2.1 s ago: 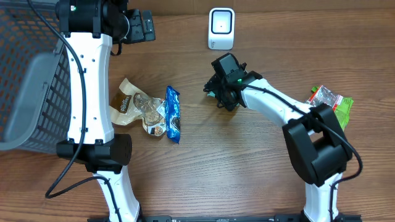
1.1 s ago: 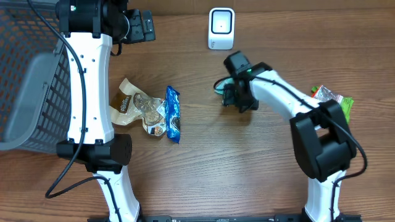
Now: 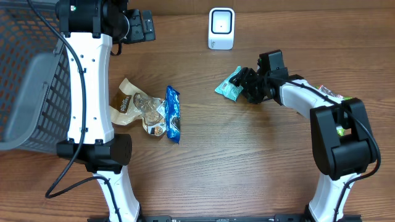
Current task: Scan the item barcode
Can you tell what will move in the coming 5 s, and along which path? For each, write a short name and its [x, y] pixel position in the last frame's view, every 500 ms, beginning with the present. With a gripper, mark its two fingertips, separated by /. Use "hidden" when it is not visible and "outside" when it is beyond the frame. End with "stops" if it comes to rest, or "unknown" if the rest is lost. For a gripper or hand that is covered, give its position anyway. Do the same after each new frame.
teal packet: [234, 84] [240, 80] [246, 75] [239, 5] [231, 9] [213, 14] [210, 15] [213, 6] [215, 2] [214, 12] [226, 9]
robot's right gripper: [230, 81]/[241, 91] [235, 84]/[237, 86] [248, 73]/[250, 73] [242, 12]/[243, 11] [226, 12]/[226, 12] [217, 19]/[217, 19] [215, 19]/[215, 19] [214, 8]/[214, 8] [217, 3]/[217, 2] [216, 16]/[216, 16] [227, 16]/[227, 16]

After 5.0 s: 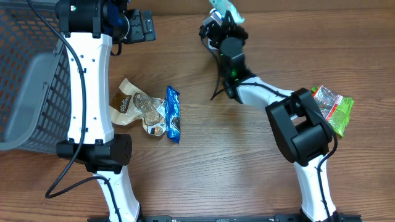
teal packet: [226, 9] hidden hidden hidden [336, 107] stops
blue Oreo pack: [173, 114] [173, 114] [173, 114] [173, 114] [173, 114] [173, 114] [173, 114] [173, 114] [172, 114] [171, 114] [180, 110]
robot's right gripper: [227, 16]/[227, 16] [236, 40]/[236, 40] [337, 72]/[337, 72] [343, 98]/[345, 100] [328, 87]/[333, 93] [247, 77]/[252, 79] [202, 95]/[206, 95] [184, 109]/[187, 109] [175, 114]/[178, 114] [167, 116]/[176, 116] [168, 117]/[177, 117]

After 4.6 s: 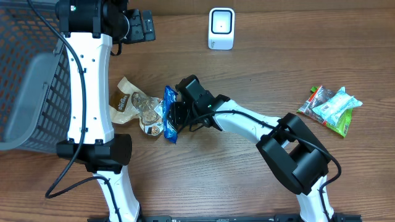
blue Oreo pack: [170, 114] [183, 108] [196, 103] [207, 90] [217, 68] [236, 41] [236, 39] [223, 47] [244, 47] [226, 5] [216, 11]
robot's right gripper: [167, 117]/[177, 117] [171, 118]/[174, 118] [189, 109]/[189, 109] [203, 97]/[203, 97] [218, 70]/[218, 70] [238, 39]/[238, 39] [238, 38]/[238, 38] [226, 51]/[226, 51] [243, 48]/[243, 48] [234, 2]/[234, 2] [218, 18]/[218, 18]

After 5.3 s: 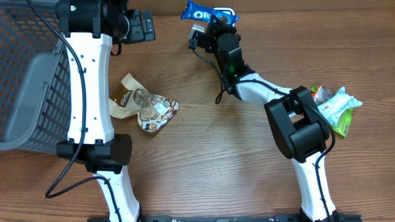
teal packet: [337, 105] [337, 105] [337, 105] [337, 106] [336, 107] [336, 105] [337, 106] [337, 106] [339, 108] [345, 113] [346, 114]
blue Oreo pack: [210, 14] [226, 15] [243, 15] [267, 26] [320, 80] [308, 81] [291, 65] [290, 66] [292, 68] [301, 68] [289, 62]
green and red snack packet: [327, 111] [327, 111] [327, 111] [327, 111] [327, 111] [328, 112] [328, 112] [328, 112] [330, 114] [337, 119] [338, 120]
robot's right gripper: [213, 18]/[213, 18] [210, 25]/[210, 25] [213, 27]/[213, 27] [300, 34]/[300, 34] [344, 79]/[345, 79] [336, 75]/[345, 87] [286, 50]/[297, 58] [262, 52]/[274, 58] [289, 78]/[299, 86] [308, 79]/[316, 86] [266, 48]/[279, 52]

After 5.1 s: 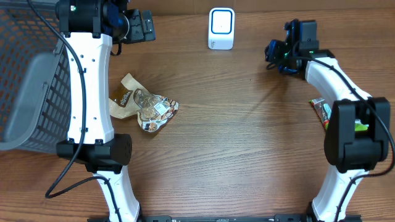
blue Oreo pack: [285, 60] [334, 70] [336, 69] stops
beige and brown snack bag: [142, 104] [142, 104] [142, 104] [142, 104] [142, 104] [141, 104] [140, 104] [139, 104] [141, 104] [160, 101] [187, 97]
robot's right gripper: [267, 52]/[280, 55] [306, 69]/[320, 74] [279, 58]/[292, 62] [206, 90]/[221, 96] [168, 120]/[184, 124] [152, 125]/[164, 127] [161, 122]/[163, 123] [158, 113]/[163, 114] [163, 113]/[163, 113] [188, 112]/[188, 112] [209, 100]/[224, 104]

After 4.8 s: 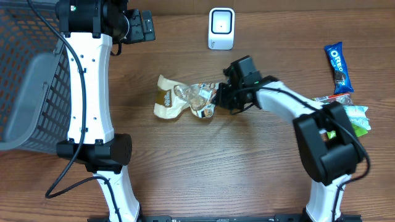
beige and brown snack bag: [186, 97] [188, 96] [187, 97] [191, 95] [205, 93] [217, 91] [218, 93] [217, 97] [217, 106] [215, 111] [210, 116]
robot's right gripper: [213, 102]/[213, 102] [207, 99]/[225, 112] [187, 98]/[207, 111] [199, 100]/[205, 103] [222, 97]/[228, 100] [232, 79]/[238, 75] [226, 85]/[230, 78] [224, 89]/[228, 81] [222, 97]/[224, 91] [219, 104]/[222, 97] [216, 108]/[224, 93]

